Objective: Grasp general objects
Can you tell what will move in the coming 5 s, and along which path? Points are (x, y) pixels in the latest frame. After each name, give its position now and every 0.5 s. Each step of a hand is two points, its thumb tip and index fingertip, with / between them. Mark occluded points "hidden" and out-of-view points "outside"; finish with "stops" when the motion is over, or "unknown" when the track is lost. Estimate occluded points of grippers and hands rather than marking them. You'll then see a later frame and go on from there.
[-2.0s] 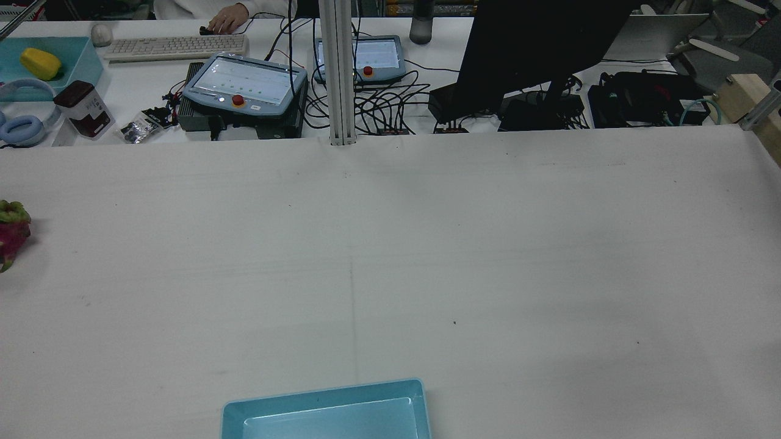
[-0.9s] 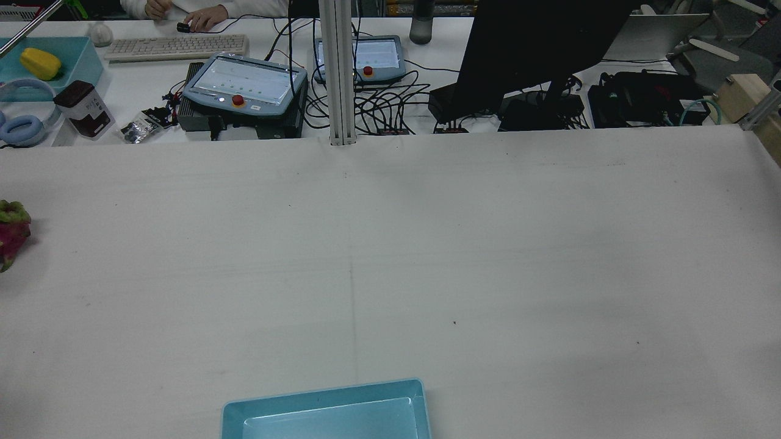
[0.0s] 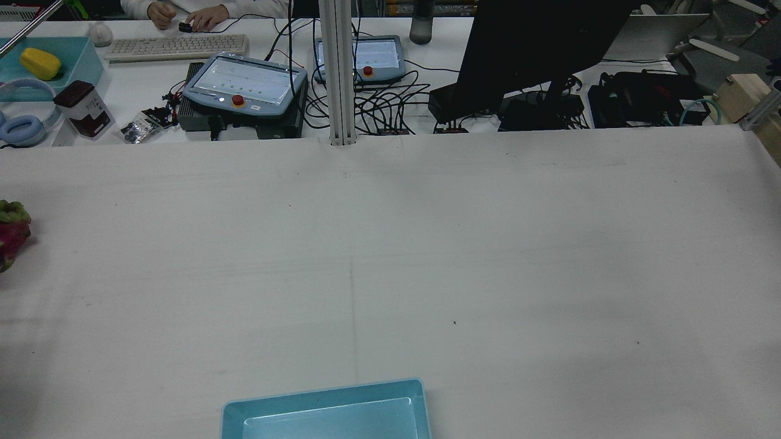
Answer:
white five-fingered robot hand: outside outside (0, 265)/(9, 165) (0, 274)/(24, 171) (0, 276)/(23, 174) (0, 276)/(20, 178) (0, 276)/(18, 182) (0, 275)/(15, 192) (0, 274)/(4, 200) (0, 274)/(2, 201) (0, 268)/(0, 194)
human hand on the left: (174, 15)/(170, 21) (180, 19)/(176, 27) stops

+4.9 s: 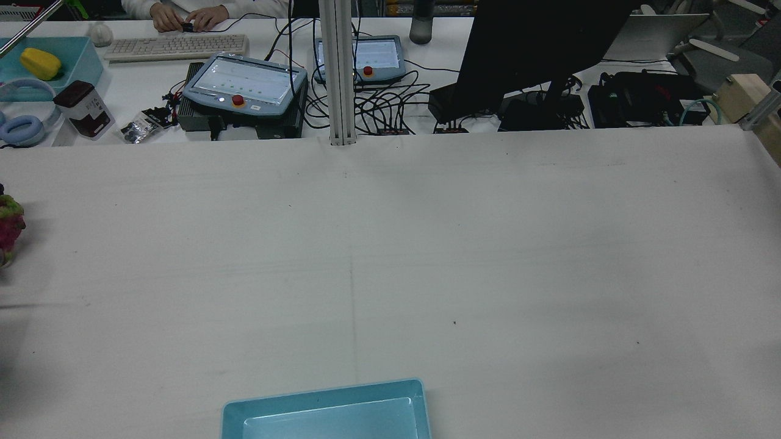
pink dragon fruit: (0, 227) (1, 217) (17, 200) (68, 214) (140, 275) (209, 334) (234, 372) (267, 413) (303, 437) (307, 438) (318, 438)
white five-fingered robot hand: (0, 268)/(0, 195) (1, 263)/(1, 184) (12, 255)/(26, 168) (49, 271)/(87, 184) (108, 334)/(163, 245) (165, 396)/(236, 305) (184, 435)/(263, 345) (215, 438)/(297, 390) (254, 438)/(334, 426) (262, 438)/(340, 436) (274, 438)/(357, 438)

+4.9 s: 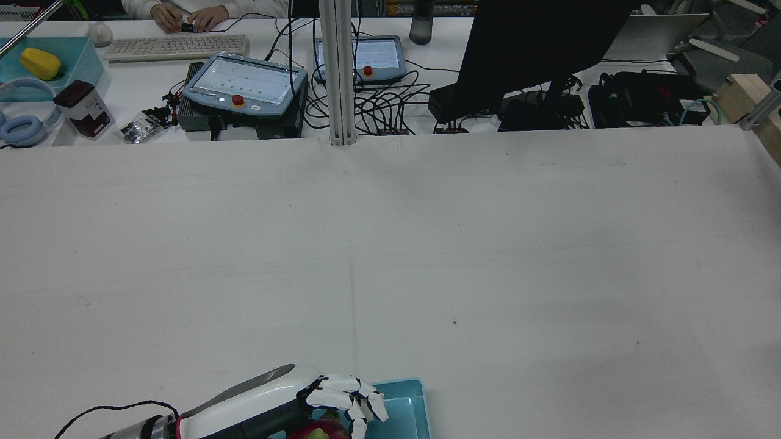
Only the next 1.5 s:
white five-fingered robot hand: (273, 438)/(356, 438) (281, 438)/(358, 438) (285, 438)/(363, 437) (289, 438)/(390, 421)

